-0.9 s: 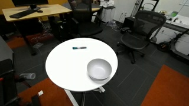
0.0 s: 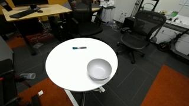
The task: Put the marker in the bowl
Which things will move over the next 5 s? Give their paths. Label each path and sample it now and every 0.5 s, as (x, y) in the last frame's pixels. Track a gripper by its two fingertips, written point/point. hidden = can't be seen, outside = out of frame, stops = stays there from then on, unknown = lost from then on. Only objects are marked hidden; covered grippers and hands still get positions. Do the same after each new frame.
gripper: (11, 9)/(7, 4) (44, 20)/(40, 14) (62, 31)/(59, 25) (73, 37)/(72, 31) (76, 41)/(76, 35) (78, 45)/(78, 39) (79, 48)/(80, 42) (80, 50)/(80, 44) (80, 51)/(80, 45) (80, 50)/(81, 48) (79, 49)/(79, 48)

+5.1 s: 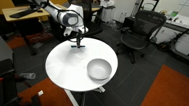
teal marker: (78, 46) (76, 35) (77, 29) (81, 27) (84, 29) (92, 40) (95, 47) (98, 54) (101, 60) (102, 63) (101, 68)
gripper: (79, 48)/(79, 46) (78, 36)/(78, 35) (79, 30)/(79, 29) (83, 28)/(84, 27) (85, 30)/(86, 28) (94, 43)/(95, 41) (98, 53)/(99, 51) (98, 60)/(99, 58) (102, 63)/(102, 61) (103, 65)/(103, 63) (103, 66)/(104, 62)

